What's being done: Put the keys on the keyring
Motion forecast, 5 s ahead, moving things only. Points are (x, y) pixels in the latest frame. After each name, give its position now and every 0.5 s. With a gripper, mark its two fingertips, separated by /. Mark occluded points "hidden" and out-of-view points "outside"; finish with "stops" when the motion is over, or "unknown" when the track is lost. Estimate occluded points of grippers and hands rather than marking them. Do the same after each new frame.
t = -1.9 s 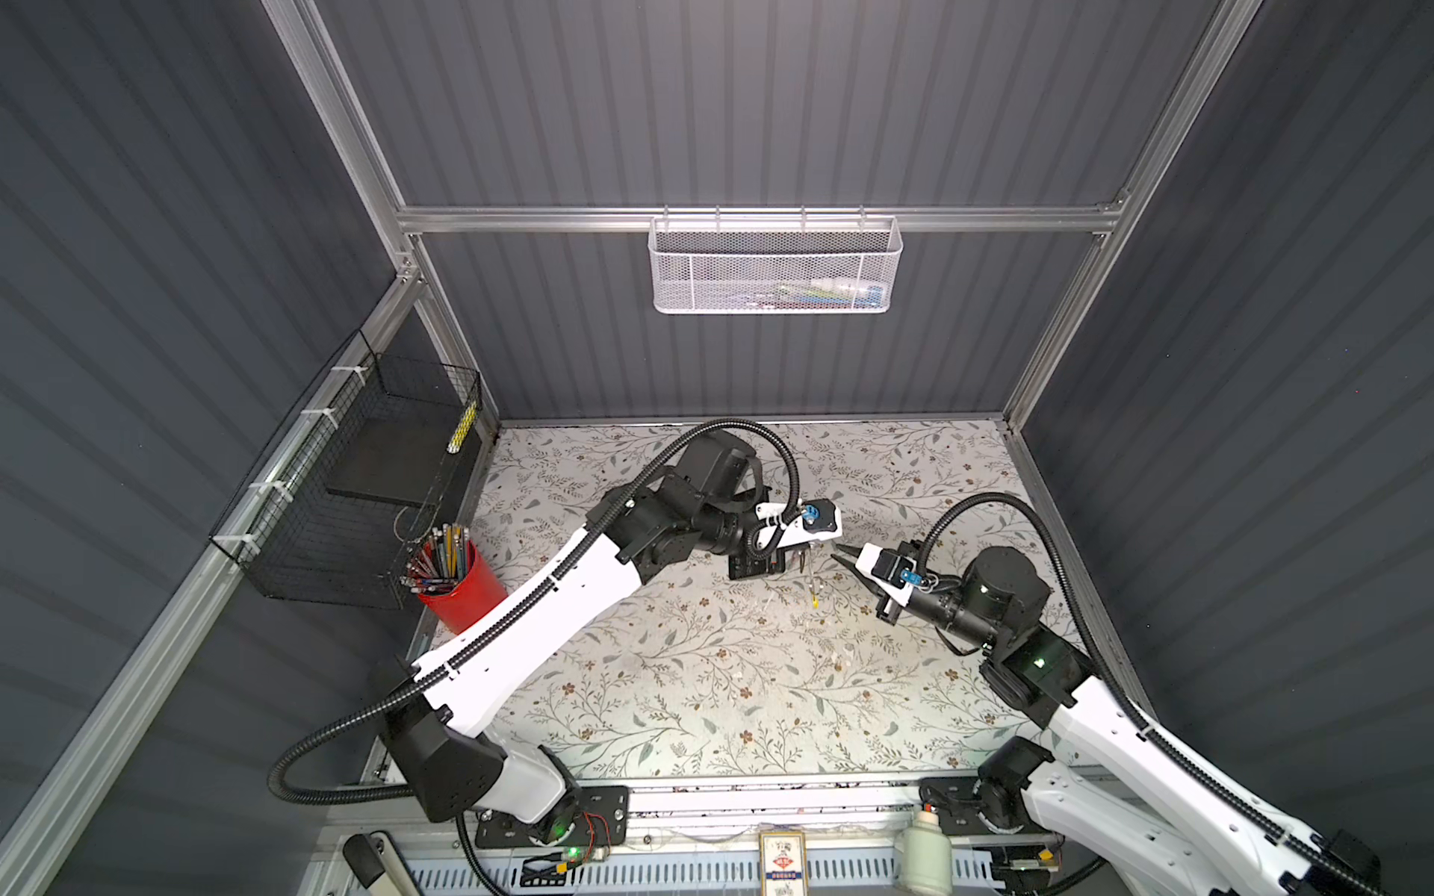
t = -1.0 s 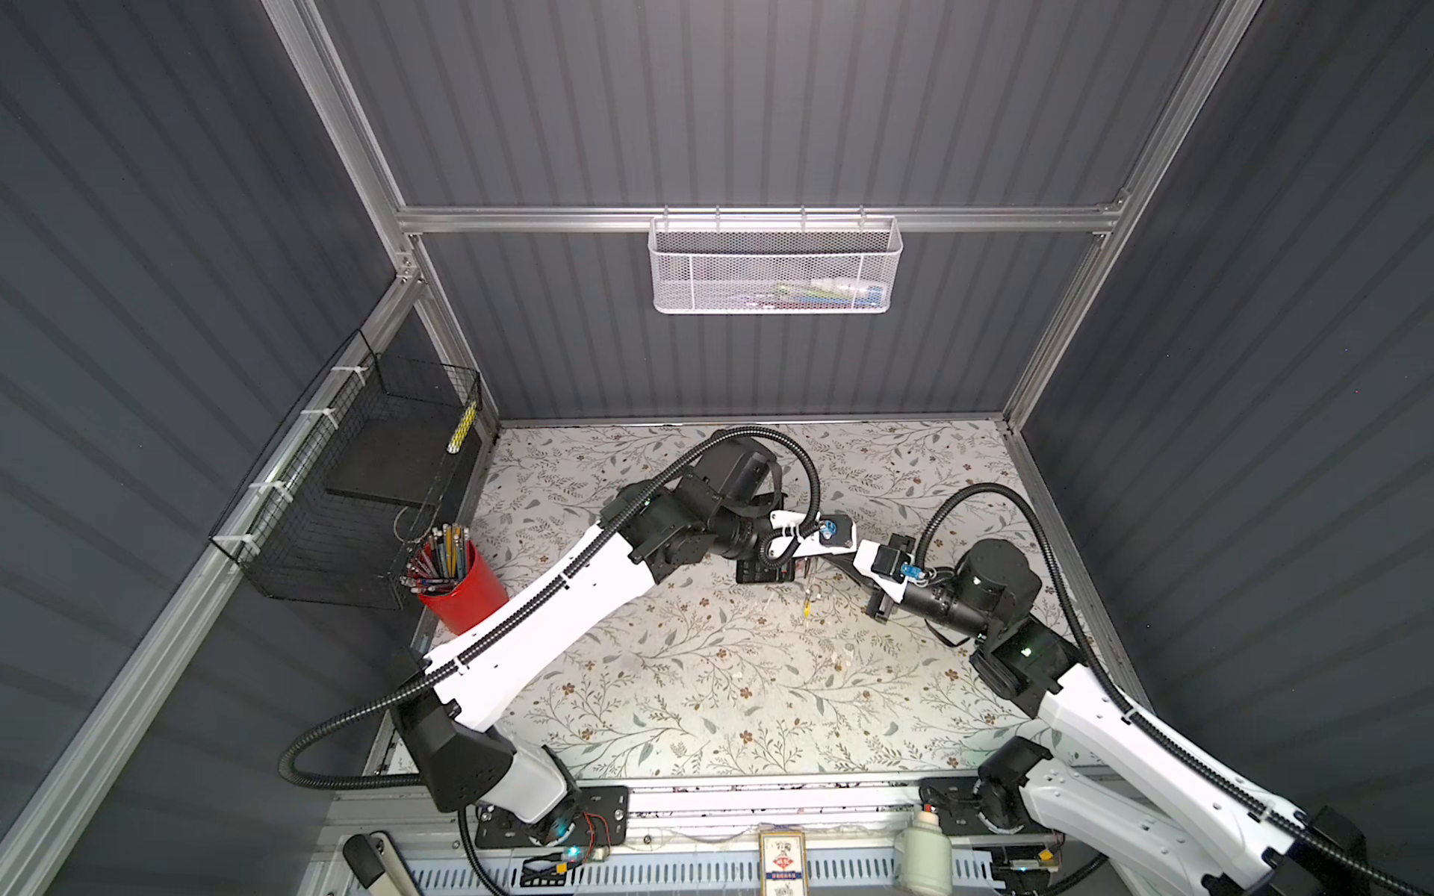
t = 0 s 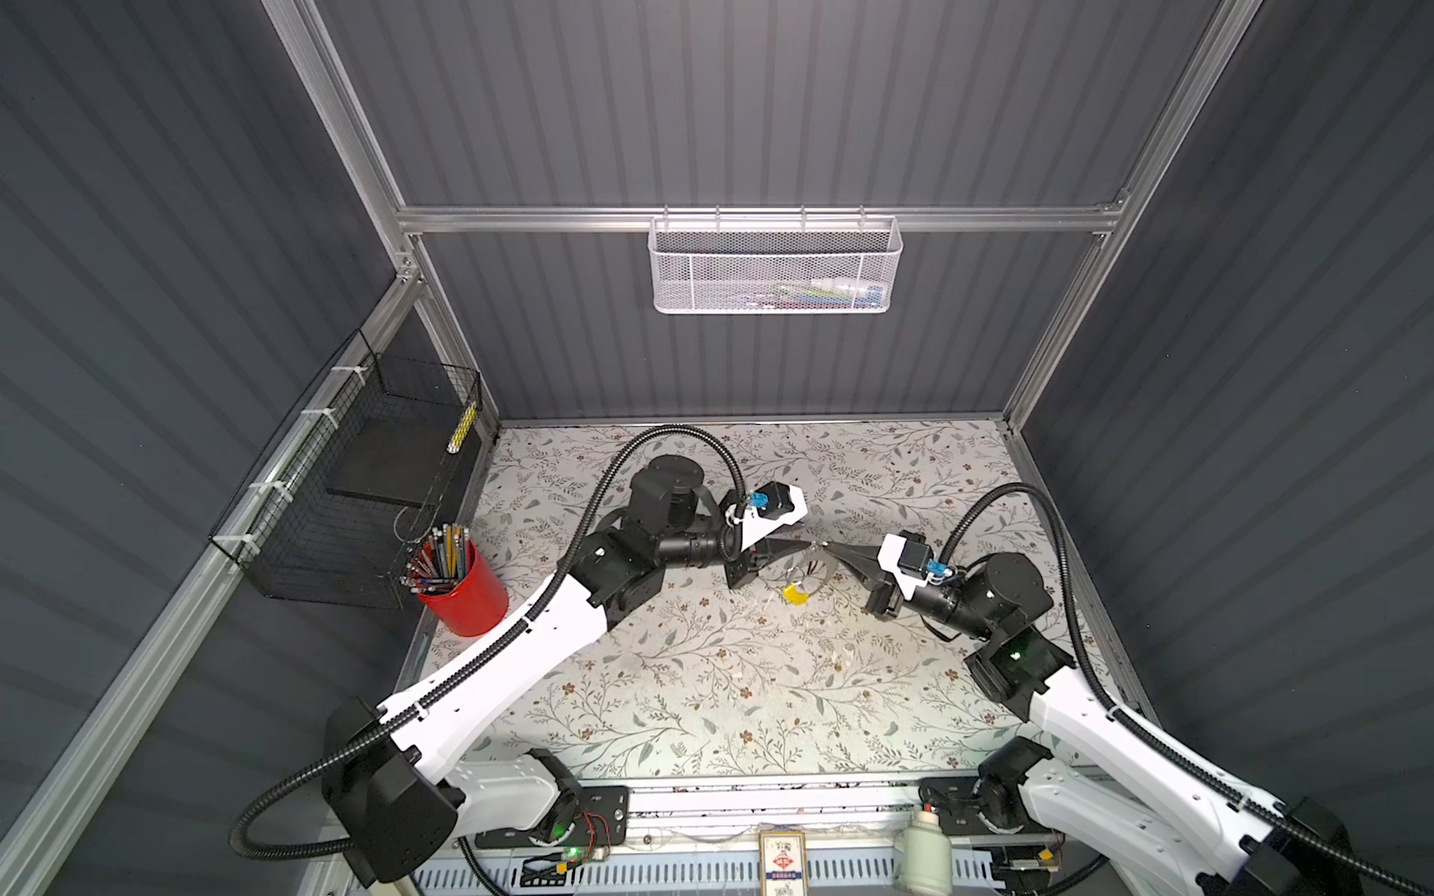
large metal keyring with yellow sleeve: (802, 576) (808, 575) (814, 574) (820, 573) (835, 578) (820, 584) (813, 587) (815, 585) (819, 579) (816, 566) (818, 561)
robot's right gripper: (826, 545)/(827, 545) (828, 545)/(828, 544) (828, 546)/(828, 546) (831, 550)/(839, 534) (845, 544)/(852, 530) (833, 556)/(838, 542) (831, 549)/(832, 546) (831, 548)/(831, 545) (832, 544)/(832, 544) (832, 529)/(832, 529) (834, 525)/(834, 525)

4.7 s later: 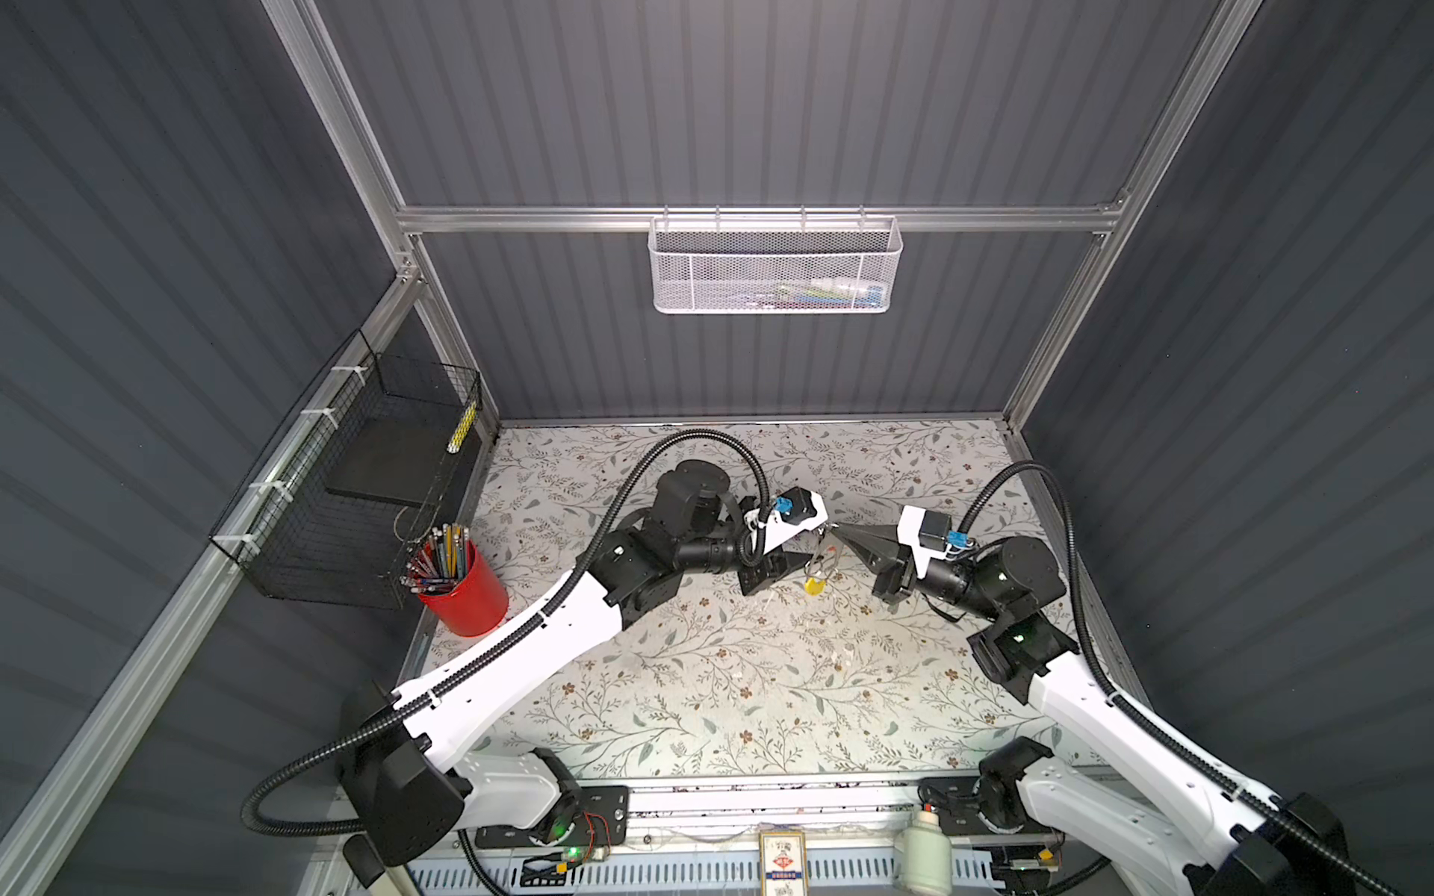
large metal keyring with yellow sleeve: (818, 562) (818, 560) (822, 558) (825, 562) (827, 574) (827, 569) (827, 562) (836, 568) (849, 581) stops
red-headed key: (816, 553) (812, 551) (811, 549) (817, 550) (820, 557) (821, 553) (822, 548) (831, 556) (839, 570) stops
robot's left gripper: (810, 529)/(819, 557) (818, 531)/(824, 546) (824, 541)/(824, 542) (828, 536)/(835, 562) (791, 510)/(799, 534) (814, 529)/(818, 547) (823, 541)/(823, 542) (836, 526)/(836, 526) (828, 535)/(828, 536) stops

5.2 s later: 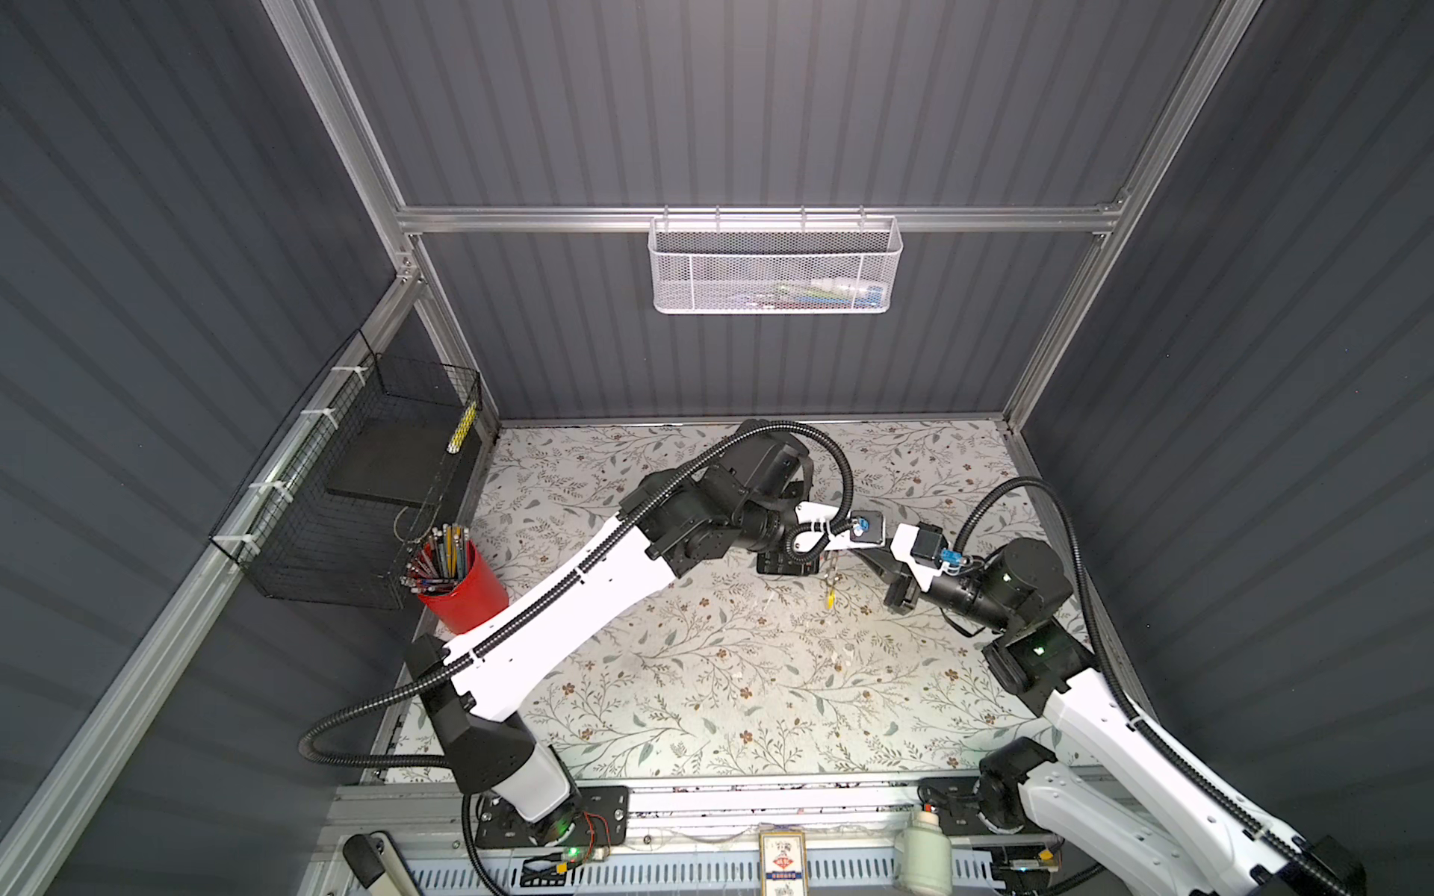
large metal keyring with yellow sleeve: (834, 580) (829, 569) (834, 553) (839, 555) (846, 557) (862, 563) (855, 567) (830, 571) stops
robot's left gripper: (833, 540)/(833, 540) (821, 519)/(828, 553) (823, 529)/(835, 553) (838, 521)/(849, 540) (847, 536)/(850, 541) (852, 544)/(853, 546) (845, 538)/(854, 568) (805, 501)/(814, 528) (831, 528)/(835, 552) (837, 538)/(838, 549) (833, 539)/(834, 543)

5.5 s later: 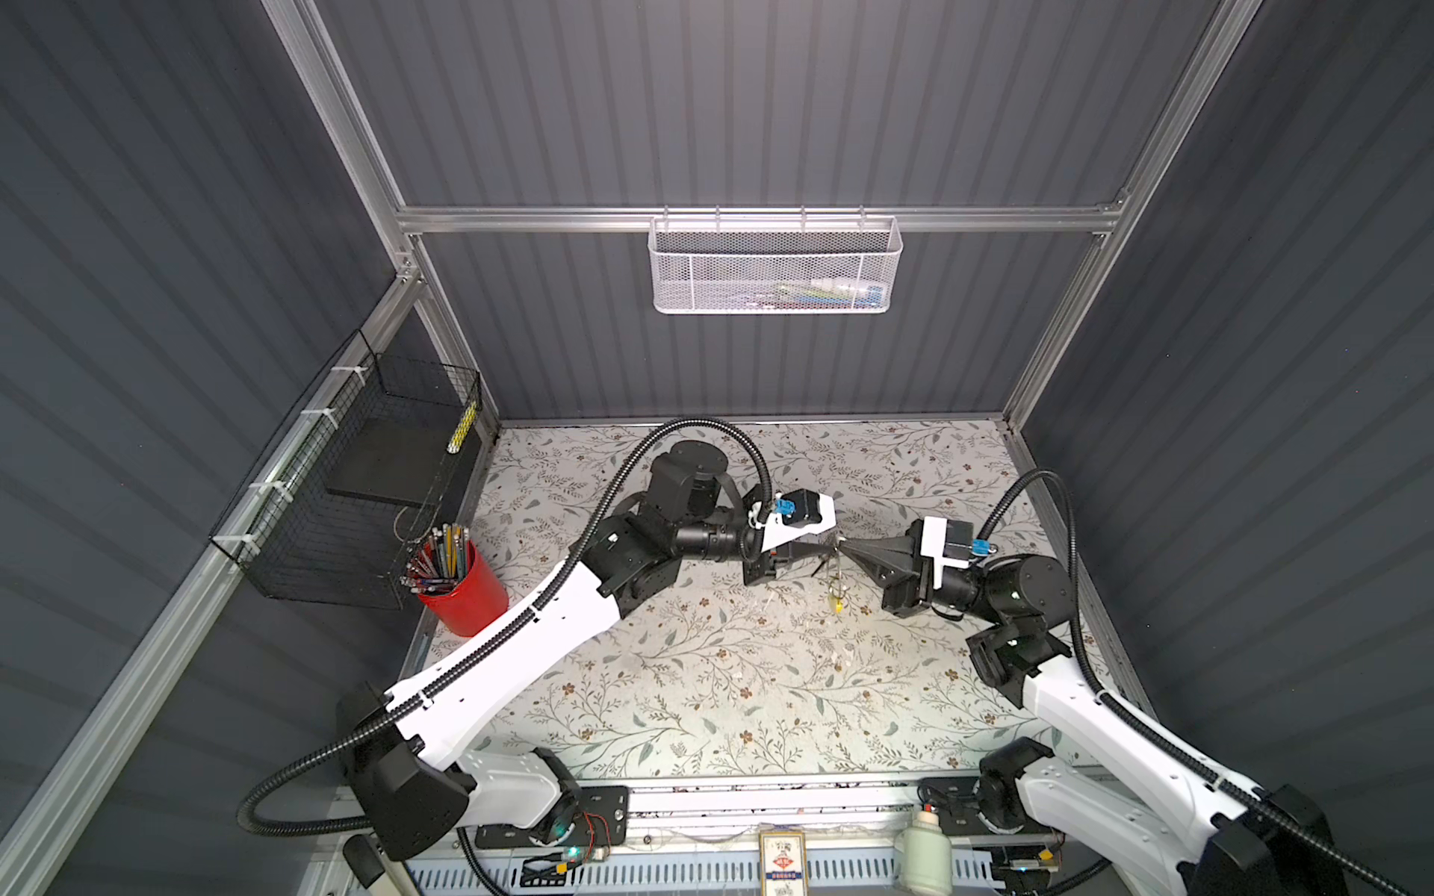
black-headed key: (820, 567) (820, 563) (823, 563) (829, 559) (843, 563) (838, 565) (837, 567) (835, 567) (833, 556) (842, 549) (846, 545)
robot's left gripper: (831, 530)/(834, 548) (822, 522)/(824, 540) (835, 531)/(837, 544) (841, 525)/(841, 525) (851, 542)/(851, 542) (853, 547)/(853, 547) (852, 548)/(852, 548) (840, 526)/(841, 550) (831, 528)/(837, 547) (843, 533)/(852, 556) (857, 543)/(861, 552)
robot's right gripper: (840, 544)/(840, 543) (840, 544)/(840, 544) (840, 545)/(840, 545) (846, 548)/(853, 529) (860, 545)/(867, 531) (855, 551)/(860, 539) (855, 548)/(856, 545) (854, 547)/(854, 547) (855, 535)/(855, 534) stops

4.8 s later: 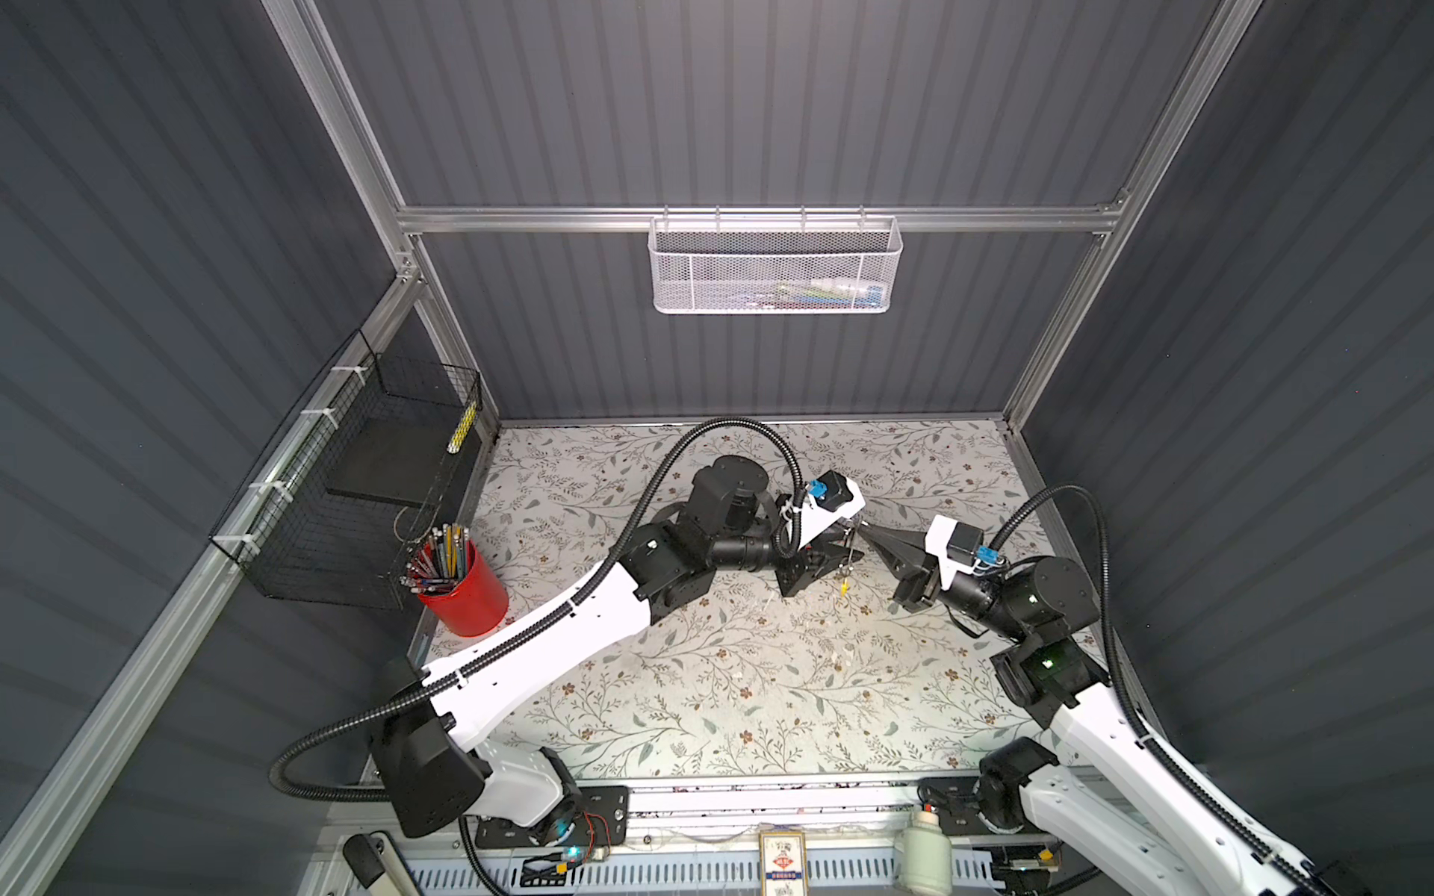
large metal keyring with yellow sleeve: (847, 564) (844, 566) (840, 567) (839, 578) (841, 586) (840, 590) (832, 582) (830, 564) (843, 577) (867, 586) (854, 578)
black-headed key: (847, 544) (845, 547) (842, 549) (835, 559) (829, 567) (825, 571) (825, 564) (827, 549) hidden hidden hidden
robot's left gripper: (853, 536)/(861, 555) (857, 545)/(858, 546) (839, 529)/(850, 559) (820, 506)/(828, 534) (844, 530)/(846, 554) (848, 543)/(849, 551) (849, 541)/(849, 542) (853, 539)/(853, 539) (856, 544)/(856, 544) (859, 547)/(859, 548) (834, 517)/(838, 549)
robot's right gripper: (860, 527)/(860, 526) (862, 525)/(862, 525) (862, 531)/(863, 530) (854, 541)/(855, 541) (853, 546)/(853, 546) (850, 550)/(850, 550) (850, 555)/(855, 538) (868, 544)/(874, 529) stops

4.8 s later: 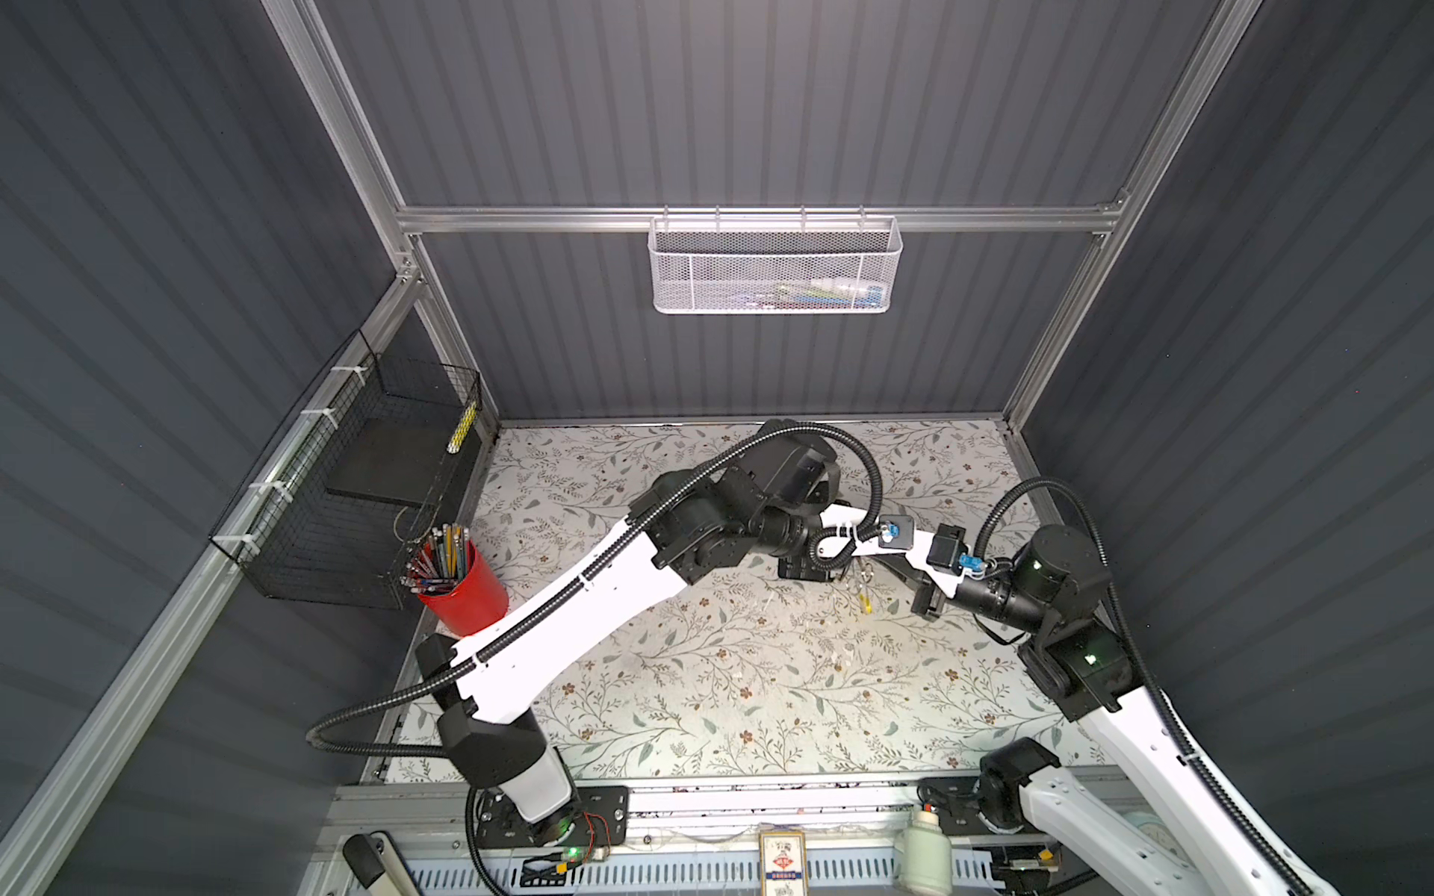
large metal keyring with yellow sleeve: (863, 582) (840, 571) (851, 562) (850, 561) (847, 567) (828, 569) (827, 575) (862, 590) (814, 596) (793, 598) (793, 598)
red-headed key: hidden (847, 562) (836, 540) (846, 541) (848, 547) (845, 556) hidden hidden hidden (798, 560) (798, 560)
black-headed key: hidden (836, 547) (842, 541) (841, 544) (843, 544) (838, 551) hidden hidden hidden hidden (739, 580)
robot's left gripper: (858, 531)/(857, 549) (811, 508)/(821, 537) (832, 520)/(845, 551) (847, 539)/(848, 540) (837, 521)/(838, 522) (832, 515)/(832, 516) (832, 538)/(832, 538) (861, 563)/(861, 564) (764, 581)/(764, 582) (723, 559)/(733, 585) (586, 533)/(639, 546)
robot's right gripper: (862, 546)/(862, 546) (858, 530)/(859, 530) (862, 521)/(862, 520) (862, 527)/(862, 526) (865, 529)/(865, 529) (860, 532)/(860, 532) (874, 552)/(897, 528) (948, 541)/(987, 529) (908, 569)/(934, 551) (905, 578)/(936, 555) (924, 554)/(979, 545)

